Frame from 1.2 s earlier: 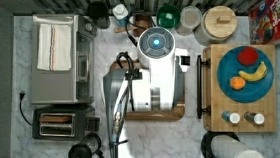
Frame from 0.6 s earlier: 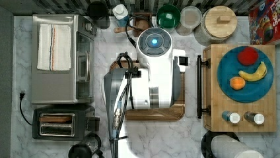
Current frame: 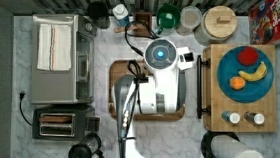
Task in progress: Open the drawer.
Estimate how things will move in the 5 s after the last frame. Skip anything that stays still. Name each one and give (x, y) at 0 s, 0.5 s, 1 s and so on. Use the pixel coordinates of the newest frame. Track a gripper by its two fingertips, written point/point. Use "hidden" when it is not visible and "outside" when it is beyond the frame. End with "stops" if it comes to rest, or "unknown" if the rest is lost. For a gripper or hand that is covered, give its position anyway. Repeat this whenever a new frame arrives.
wooden drawer with black handle: (234, 87) (234, 87) (234, 87) (234, 87) (234, 87) (234, 87) (234, 87) (234, 87) (234, 87) (232, 87) (222, 87)
gripper: (173, 76)/(154, 65) (190, 85)/(170, 78) (210, 88)/(190, 81) (215, 89)/(194, 82) (214, 84)/(193, 79) (211, 79)/(191, 75) (205, 90)/(186, 87) (204, 92)/(186, 90) (203, 95)/(186, 91) (202, 94)/(184, 89) (190, 90)/(173, 85)

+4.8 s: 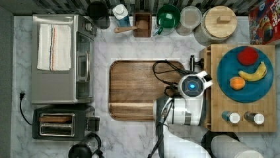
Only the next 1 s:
wooden drawer with black handle: (227, 87) (212, 87) (198, 87)
small bag of chips: hidden (212, 81) (198, 81)
gripper: (196, 91)/(179, 86) (178, 89)/(161, 85) (161, 88)/(144, 86)

